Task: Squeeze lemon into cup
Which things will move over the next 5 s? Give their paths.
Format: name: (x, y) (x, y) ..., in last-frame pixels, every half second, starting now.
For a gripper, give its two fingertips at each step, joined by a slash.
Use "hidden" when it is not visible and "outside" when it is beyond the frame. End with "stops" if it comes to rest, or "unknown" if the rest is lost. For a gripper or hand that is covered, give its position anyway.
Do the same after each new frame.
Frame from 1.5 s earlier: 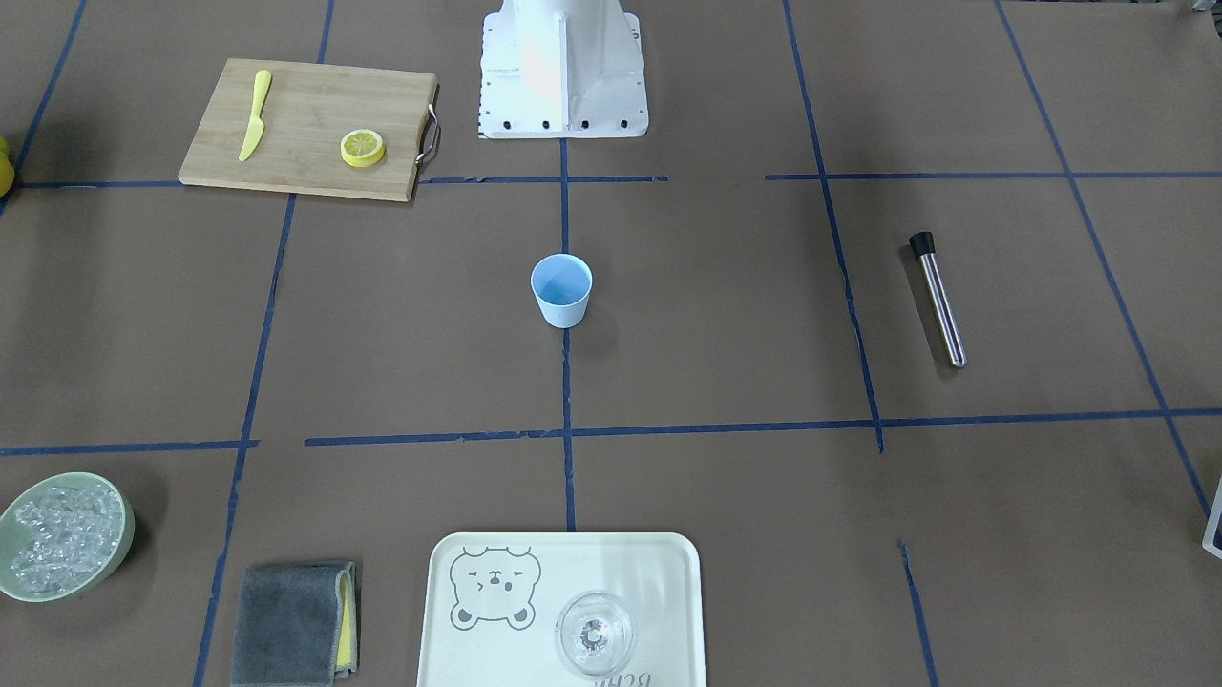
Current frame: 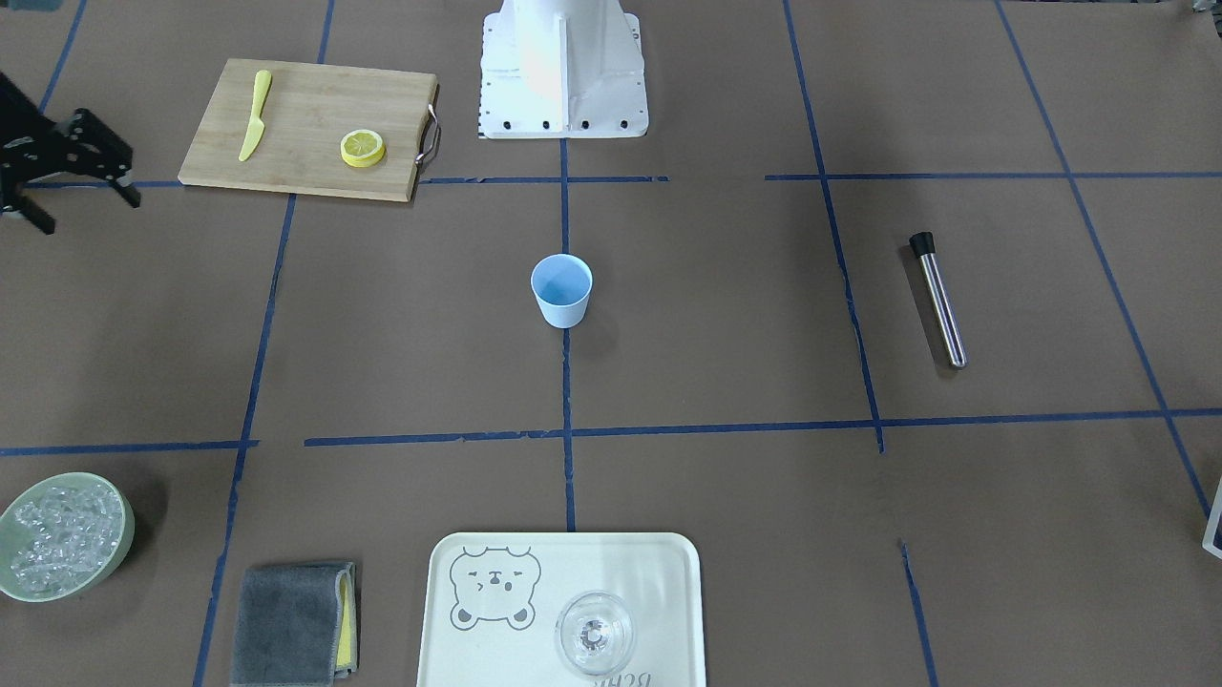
yellow lemon slice: (361, 145) (361, 145) (361, 145) (361, 145) (361, 145) (361, 145) (362, 140) (364, 134) (365, 131) (365, 133) (416, 153)
robot's right gripper: (185, 185)/(109, 205) (317, 162)/(249, 170) (369, 139)/(307, 147) (391, 147)/(330, 153) (393, 150)/(334, 155) (390, 152)/(335, 157) (386, 154)/(341, 158) (387, 149)/(348, 153) (388, 131)/(348, 135) (385, 137)/(356, 140) (430, 139)/(399, 140)

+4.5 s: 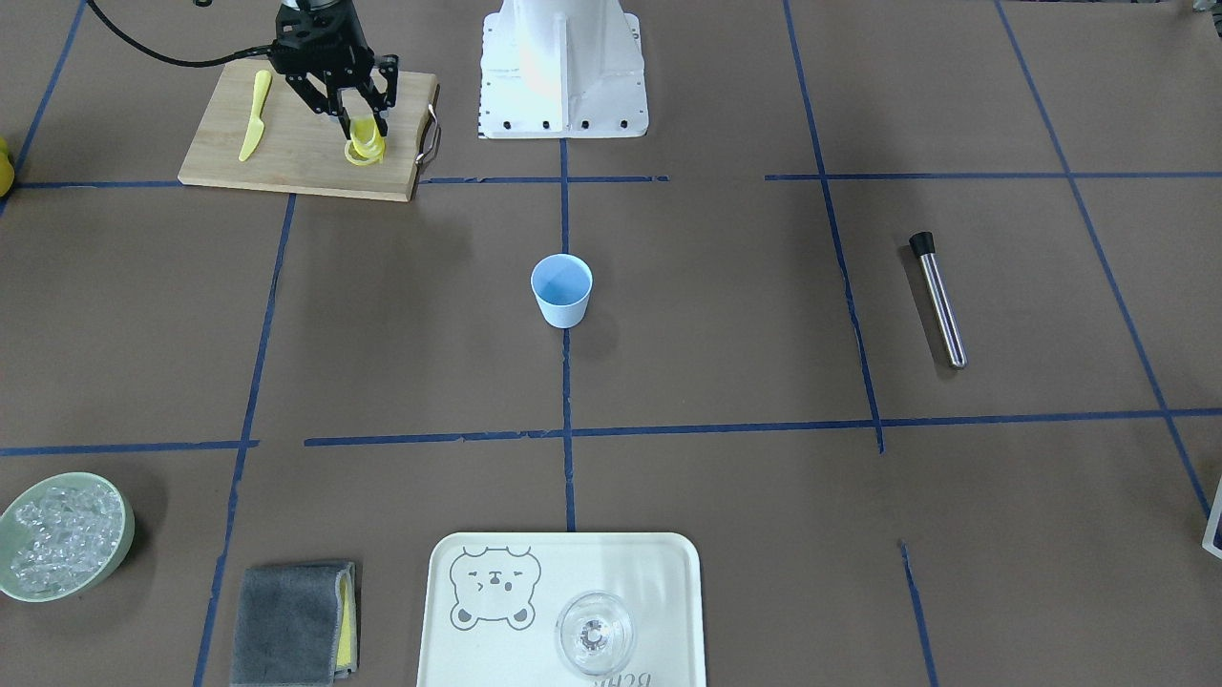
yellow lemon slice: (365, 134) (421, 155) (477, 177) (522, 224) (558, 268) (560, 266) (561, 292) stops
robot's left gripper: outside outside outside outside outside outside outside outside outside outside outside/(1144, 274)
robot's right gripper: (388, 138)/(358, 140) (436, 140)/(405, 141) (507, 182)/(473, 182) (569, 247)/(534, 246) (571, 272)/(541, 271) (587, 269)/(528, 267) (592, 266)/(519, 266) (533, 302)/(454, 310) (306, 365)/(212, 392) outside outside

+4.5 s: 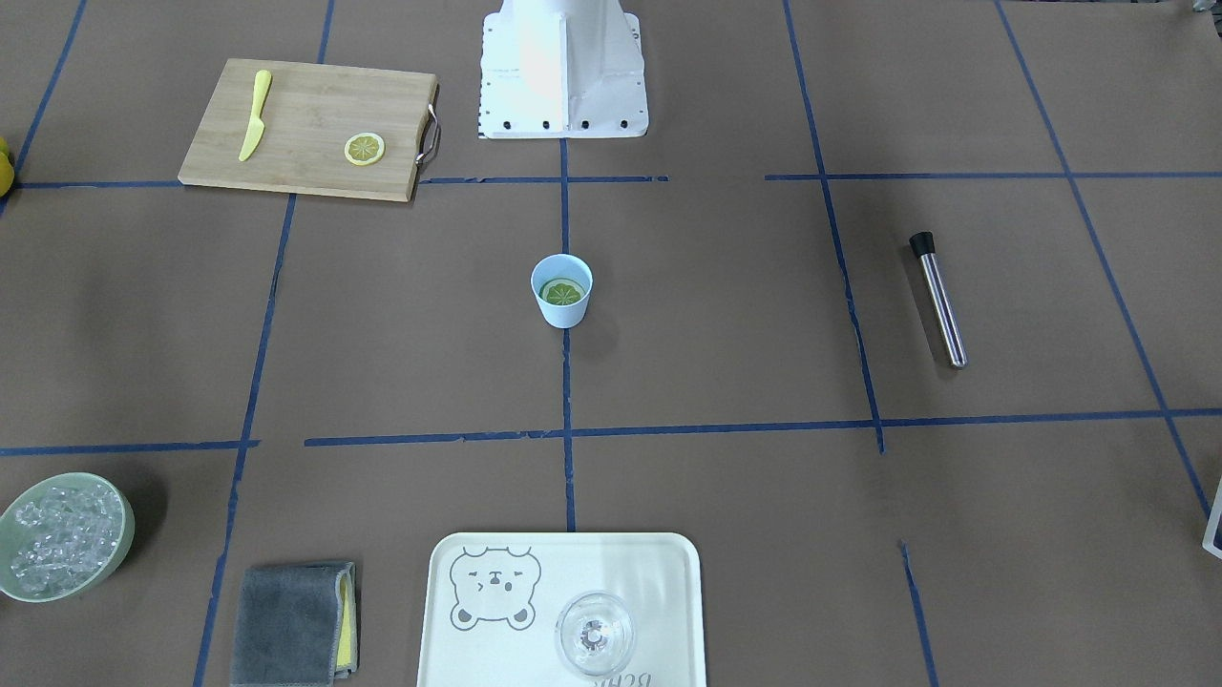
steel muddler with black tip: (938, 298) (938, 298) (938, 298) (938, 298) (938, 298) (938, 298) (934, 302) (930, 307) (925, 313) (823, 264) (723, 234)
robot's left gripper: outside (1209, 311)/(1129, 274) (1110, 322)/(1042, 301) (1030, 347)/(988, 343) (988, 349)/(947, 347) (971, 347)/(932, 345) (962, 349)/(943, 349) (949, 344)/(929, 340) (921, 352)/(898, 338) (863, 296)/(838, 273) (693, 203)/(675, 173)

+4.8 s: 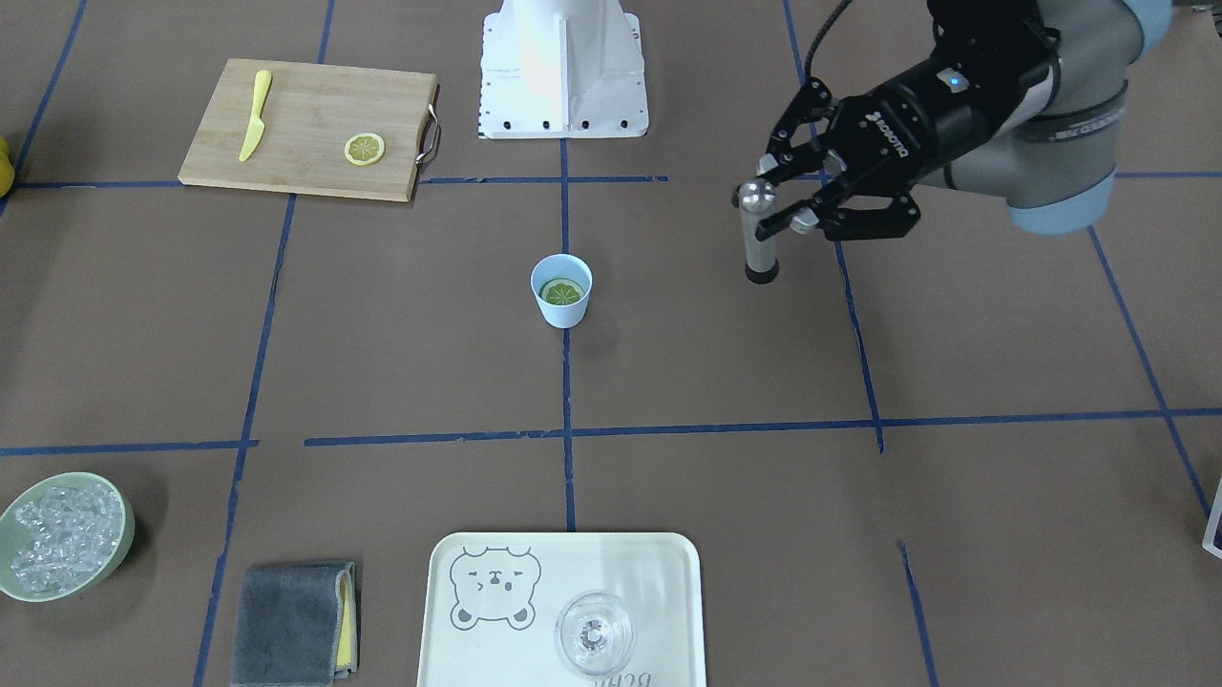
steel muddler with black tip: (758, 233) (659, 237) (567, 241) (561, 243) (556, 245) (556, 251) (560, 260) (555, 251) (547, 234) (609, 259) (697, 299)
robot's left gripper: (762, 235)/(741, 206) (605, 181)/(590, 154) (562, 224)/(547, 201) (554, 236)/(540, 216) (547, 233)/(533, 213) (549, 244)/(535, 225) (550, 255)/(536, 238) (541, 238)/(527, 220) (532, 220)/(515, 200) (550, 280)/(530, 261) (689, 348)/(667, 331)

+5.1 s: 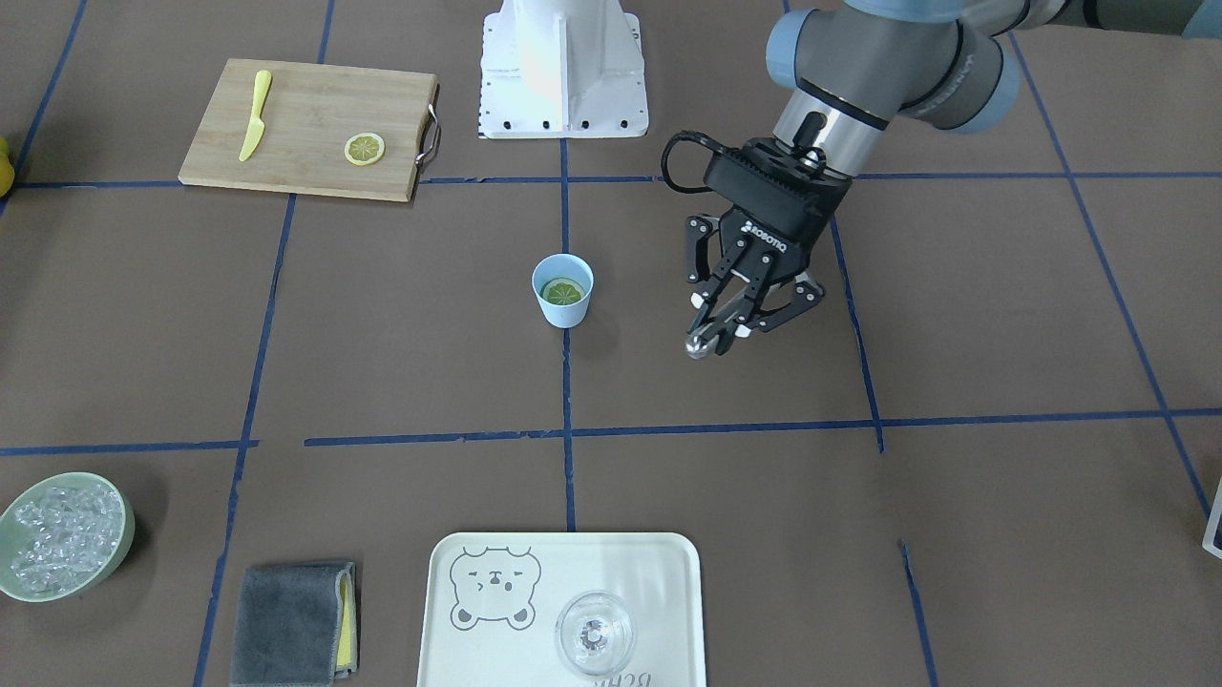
steel muddler with black tip: (714, 307) (828, 304) (943, 300) (953, 299) (936, 298) (919, 298) stops
robot's left gripper: (718, 352)/(695, 336) (878, 363)/(852, 354) (990, 349)/(965, 346) (1005, 347)/(983, 348) (965, 357)/(944, 358) (935, 350)/(915, 350) (931, 346)/(897, 346) (961, 331)/(891, 324) (1219, 315)/(1128, 296) outside outside

